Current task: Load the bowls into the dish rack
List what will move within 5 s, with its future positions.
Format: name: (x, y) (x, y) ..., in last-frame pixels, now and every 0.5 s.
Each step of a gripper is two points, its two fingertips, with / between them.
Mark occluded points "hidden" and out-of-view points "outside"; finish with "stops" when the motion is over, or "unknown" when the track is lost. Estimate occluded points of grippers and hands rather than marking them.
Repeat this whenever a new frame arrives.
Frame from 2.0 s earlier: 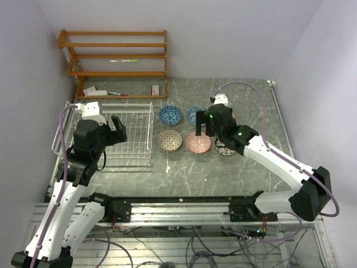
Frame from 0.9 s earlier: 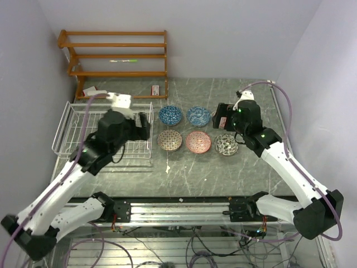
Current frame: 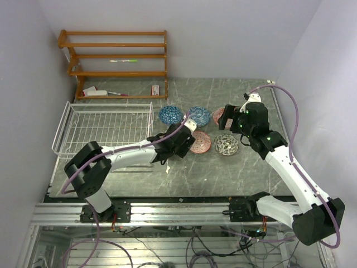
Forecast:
brown checkered bowl: hidden (170, 141) (167, 139) (174, 128) (169, 117) (132, 108) (132, 118) (135, 117) (134, 116) (130, 114) (129, 114)
robot's left gripper: (173, 139)/(185, 148) (173, 143)/(181, 149) (177, 145)/(178, 146) (182, 144)/(182, 144) (173, 113)/(174, 114) (132, 109)/(133, 109) (132, 110)/(132, 109) (135, 113)/(135, 113) (131, 112)/(131, 111) (127, 115)/(127, 111) (121, 120)/(124, 112)

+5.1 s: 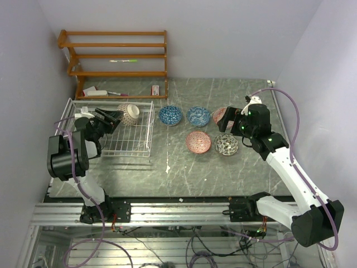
brown checkered bowl: (128, 114) (124, 119) (123, 119) (123, 119) (122, 119) (119, 119) (113, 119) (110, 119) (107, 119) (107, 119) (103, 119)
robot's left gripper: (120, 121)/(123, 112) (111, 125)/(118, 114) (112, 109)/(126, 100) (110, 117)/(128, 110) (111, 118)/(127, 113) (110, 117)/(124, 113) (99, 116)/(108, 112) (83, 118)/(94, 111) (92, 115)/(107, 106) (95, 116)/(108, 109) (90, 116)/(101, 109)

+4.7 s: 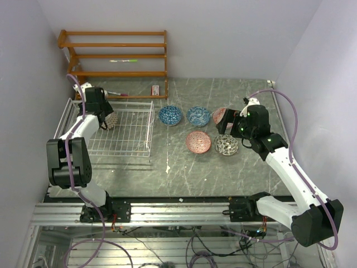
brown checkered bowl: (107, 119) (101, 118) (102, 121) (103, 122) (100, 121) (96, 120) (86, 119) stops
robot's left gripper: (95, 116)/(107, 109) (88, 115)/(98, 109) (81, 117)/(92, 108) (93, 110)/(109, 102) (111, 116)/(126, 111) (105, 123)/(121, 118) (92, 126)/(107, 119) (89, 127)/(104, 119) (113, 109)/(132, 104) (173, 119)/(190, 126) (199, 139)/(211, 152)
robot's right gripper: (217, 125)/(236, 128) (218, 125)/(236, 128) (217, 125)/(236, 128) (218, 126)/(236, 129) (217, 129)/(236, 132) (217, 129)/(235, 131) (217, 130)/(235, 132) (216, 129)/(234, 132) (217, 128)/(235, 132) (229, 103)/(249, 109) (236, 101)/(256, 108)

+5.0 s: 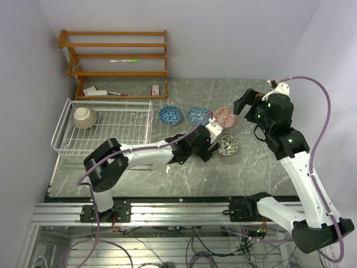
white dotted bowl with red interior: hidden (198, 142) (196, 141) (194, 133) (159, 111) (128, 105) (124, 110) (123, 115) (121, 115) (118, 114) (116, 115)
robot's left gripper: (200, 139)/(212, 152) (203, 145)/(211, 154) (202, 149)/(205, 154) (201, 150)/(201, 150) (165, 104)/(165, 104) (125, 105)/(126, 105) (124, 105)/(124, 105) (123, 109)/(123, 109) (118, 110)/(119, 109) (114, 112)/(116, 108) (107, 114)/(111, 108)
robot's right gripper: (236, 102)/(256, 108) (236, 105)/(256, 112) (236, 106)/(256, 113) (236, 105)/(256, 112) (230, 110)/(249, 115) (224, 117)/(242, 121) (223, 117)/(241, 122) stops

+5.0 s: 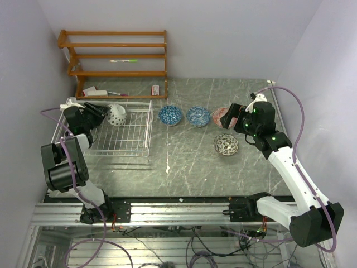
white dotted bowl with red interior: (115, 115) (119, 117) (123, 118) (127, 120) (127, 120) (127, 120) (127, 120) (120, 120) (111, 119) (109, 120) (107, 121)
robot's left gripper: (107, 114)/(110, 108) (100, 121)/(105, 113) (99, 130)/(108, 121) (109, 109)/(124, 101) (118, 110)/(135, 104) (116, 114)/(133, 110) (116, 117)/(132, 113) (111, 117)/(125, 113) (101, 118)/(115, 113) (96, 120)/(112, 113) (100, 110)/(117, 103)

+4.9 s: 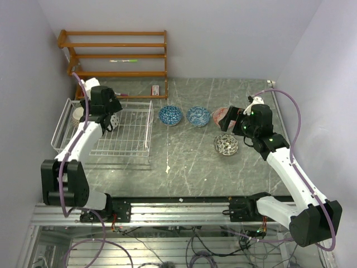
dark blue bowl with red patterned exterior: (170, 116) (170, 116) (170, 116) (170, 116) (168, 116) (169, 117) (160, 97) (142, 113) (138, 121) (137, 121) (134, 121)
robot's left gripper: (98, 112)/(115, 104) (141, 111)/(160, 111) (175, 117)/(190, 126) (170, 116)/(183, 123) (174, 122)/(180, 126) (181, 124)/(181, 124) (166, 101)/(166, 101) (138, 112)/(138, 112) (139, 115)/(139, 115) (136, 116)/(136, 116) (133, 119)/(134, 117)
robot's right gripper: (220, 122)/(238, 125) (226, 109)/(244, 114) (230, 105)/(248, 111) (229, 108)/(247, 114) (228, 110)/(246, 116) (229, 110)/(247, 116) (228, 111)/(246, 117) (226, 115)/(244, 120) (225, 115)/(243, 121) (224, 115)/(241, 120) (223, 115)/(240, 120)

